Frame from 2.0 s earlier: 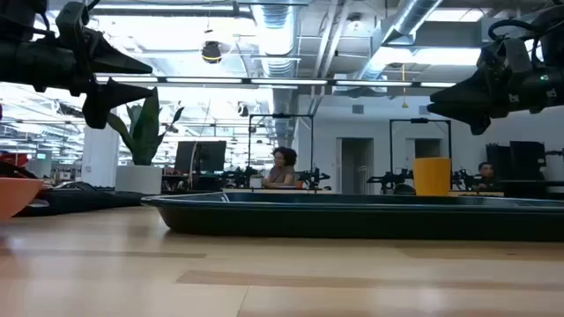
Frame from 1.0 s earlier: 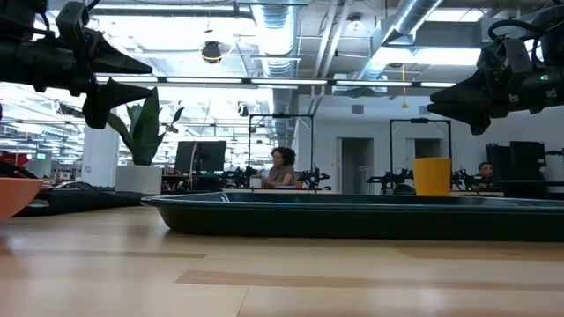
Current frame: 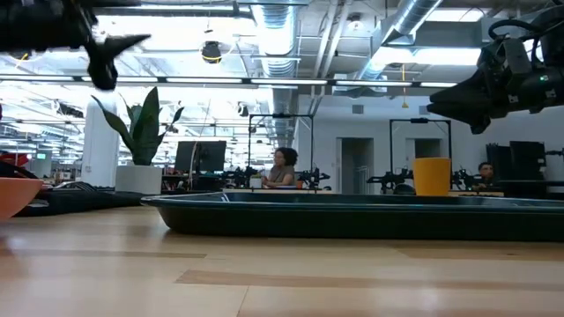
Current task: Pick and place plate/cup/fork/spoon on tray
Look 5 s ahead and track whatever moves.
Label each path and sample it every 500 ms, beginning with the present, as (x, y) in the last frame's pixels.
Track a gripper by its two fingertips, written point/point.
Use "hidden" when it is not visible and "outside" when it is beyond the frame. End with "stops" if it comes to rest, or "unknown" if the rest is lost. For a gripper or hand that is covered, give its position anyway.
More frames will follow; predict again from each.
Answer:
fork with pink handle: (48, 188) (48, 188) (48, 188) (48, 188) (48, 183) (89, 144) (184, 72) (238, 34) hidden hidden hidden
robot's left gripper: (153, 32)/(144, 5) (73, 112)/(94, 106) (73, 144)/(93, 146) (49, 180)/(72, 182) (48, 199)/(52, 199) (90, 167)/(94, 166) (216, 86)/(219, 83) (280, 13)/(281, 9) outside outside outside
robot's right gripper: (430, 103)/(428, 113) (428, 105)/(427, 114) (428, 105)/(427, 115) (428, 105)/(427, 115) (428, 105)/(427, 115) (428, 105)/(427, 115) (427, 99)/(428, 116) (419, 56)/(418, 75) (366, 19)/(365, 43) outside/(327, 19) outside/(319, 10)

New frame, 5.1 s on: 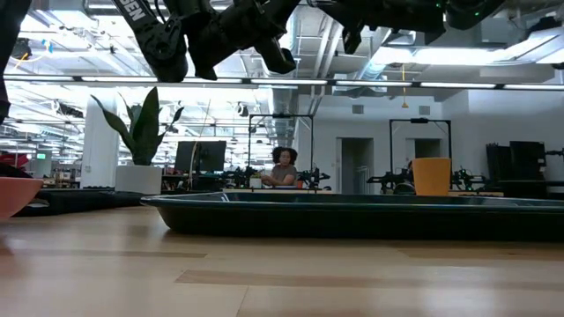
fork with pink handle: hidden (295, 4) (331, 55) (321, 88) (321, 89) (318, 109) (315, 130) (311, 157) (309, 179) (302, 184) (293, 191)
robot's left gripper: outside (320, 8)/outside (327, 79)/(328, 52) (326, 93)/(328, 80) (327, 87)/(327, 83) (328, 88)/(328, 88) (311, 140)/(311, 139) (299, 156)/(299, 156) (299, 160)/(299, 160) (290, 168)/(290, 168) (279, 181)/(279, 181)
robot's right gripper: outside/(320, 6) (329, 9)/(329, 9) (348, 48)/(348, 48) (335, 74)/(335, 74) (331, 73)/(331, 73) (330, 73)/(329, 75) (343, 58)/(344, 74) (357, 37)/(357, 54) (353, 41)/(353, 59) stops

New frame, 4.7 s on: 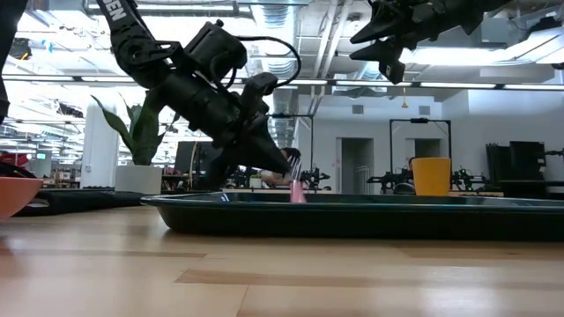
fork with pink handle: (297, 186) (290, 195) (283, 203) stops
robot's left gripper: (286, 172)/(286, 172) (276, 184)/(276, 184) (274, 188)/(277, 183) (280, 148)/(284, 140) (256, 96)/(262, 85) (247, 110)/(258, 94) (247, 111)/(257, 95) (245, 112)/(257, 95) (242, 117)/(254, 100) stops
robot's right gripper: (353, 42)/(353, 59) (353, 42)/(353, 58) (353, 42)/(353, 58) (338, 76)/(343, 88) (337, 174)/(346, 176) (350, 206)/(356, 205) (349, 180)/(349, 180) (348, 188)/(357, 188) (363, 212)/(366, 211) (366, 184)/(366, 184) (363, 171)/(365, 171)

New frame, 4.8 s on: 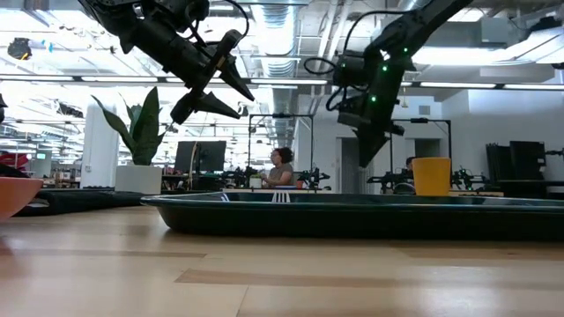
robot's left gripper: (241, 117)/(253, 101) (241, 117)/(253, 102) (240, 117)/(253, 102) (254, 99)/(263, 83) (254, 99)/(264, 83) (248, 107)/(259, 92) (248, 106)/(259, 91) (247, 108)/(258, 92) (248, 112)/(260, 97) (259, 132)/(271, 116) (261, 132)/(272, 116)
robot's right gripper: (363, 164)/(363, 164) (361, 204)/(372, 201) (368, 206)/(369, 205) (345, 149)/(345, 149) (335, 181)/(343, 181) (357, 207)/(358, 206) (354, 179)/(354, 179) (335, 174)/(342, 175) (357, 181)/(367, 184) (371, 200)/(374, 200) (367, 189)/(367, 189)

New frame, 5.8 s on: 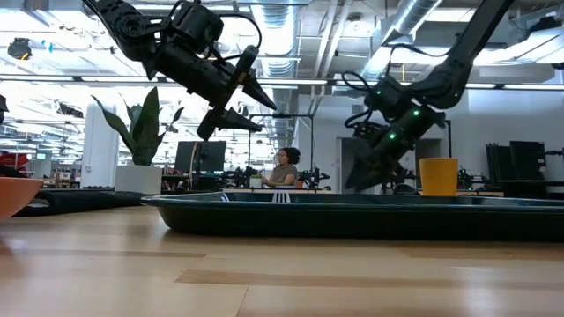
robot's left gripper: (262, 129)/(276, 110) (260, 129)/(274, 113) (259, 129)/(273, 113) (258, 129)/(272, 114) (258, 129)/(272, 115) (258, 128)/(271, 115) (257, 128)/(271, 116) (256, 129)/(270, 117) (255, 129)/(269, 118) (255, 130)/(269, 117) (276, 98)/(283, 77)
robot's right gripper: (346, 185)/(357, 189) (369, 168)/(378, 174) (353, 181)/(362, 183) (355, 185)/(366, 186) (357, 182)/(369, 179) (352, 189)/(365, 187) (346, 181)/(359, 179) (348, 199)/(362, 199) (358, 214)/(362, 214) (350, 183)/(351, 183) (334, 121)/(334, 122)

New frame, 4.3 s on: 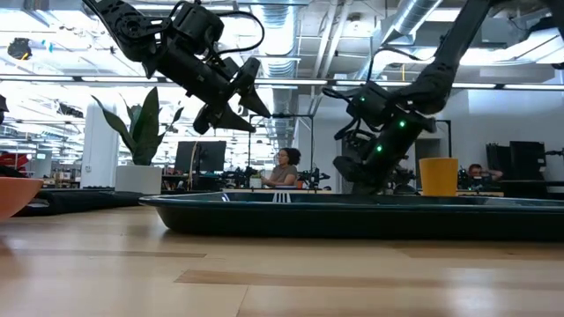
spoon with orange handle: hidden hidden (339, 55) (320, 27) (306, 27) (300, 35) (284, 68) (259, 118) (234, 168) (237, 186) (232, 194)
robot's left gripper: (255, 130)/(269, 117) (260, 126)/(273, 112) (278, 65)/(279, 42) (287, 32)/(284, 5) (289, 35)/(287, 10) (289, 33)/(289, 33) (287, 62)/(287, 62) (261, 118)/(261, 118) (244, 157)/(244, 157) (250, 176)/(250, 175) (242, 188)/(245, 181)
robot's right gripper: (353, 201)/(356, 201) (344, 159)/(345, 159) (332, 49)/(332, 50) (313, 16)/(313, 18) (298, 27)/(298, 28) (296, 27)/(297, 31) (345, 40)/(347, 60) (358, 30)/(359, 49) stops

